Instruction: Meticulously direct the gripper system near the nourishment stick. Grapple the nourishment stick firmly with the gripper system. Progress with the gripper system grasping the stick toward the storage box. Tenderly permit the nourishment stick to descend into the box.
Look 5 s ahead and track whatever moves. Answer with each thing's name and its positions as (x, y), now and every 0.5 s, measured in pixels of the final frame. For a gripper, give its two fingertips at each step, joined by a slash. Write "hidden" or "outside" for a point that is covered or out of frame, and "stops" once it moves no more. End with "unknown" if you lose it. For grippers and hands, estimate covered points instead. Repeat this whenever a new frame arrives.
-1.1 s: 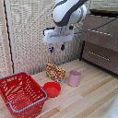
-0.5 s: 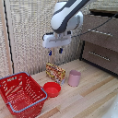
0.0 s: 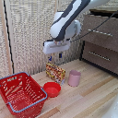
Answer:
yellow patterned snack box: (55, 74) (55, 74) (55, 74) (56, 74) (56, 73) (56, 69) (56, 58) (57, 47) (51, 43) (42, 44) (28, 56)
gripper: (61, 57)/(52, 59) (60, 64)/(52, 66) (59, 70)/(51, 72) (59, 71)/(51, 72) (56, 71)/(54, 72) (56, 66)/(54, 66) (57, 53)/(55, 53) (58, 42)/(55, 42) (52, 37)/(49, 38) (41, 40)/(37, 40) (28, 50)/(24, 50)

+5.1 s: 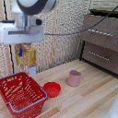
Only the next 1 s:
yellow patterned snack box: (26, 59) (23, 72) (22, 81)
gripper: (25, 53)/(21, 53) (20, 68)/(16, 69) (21, 75)/(15, 77)

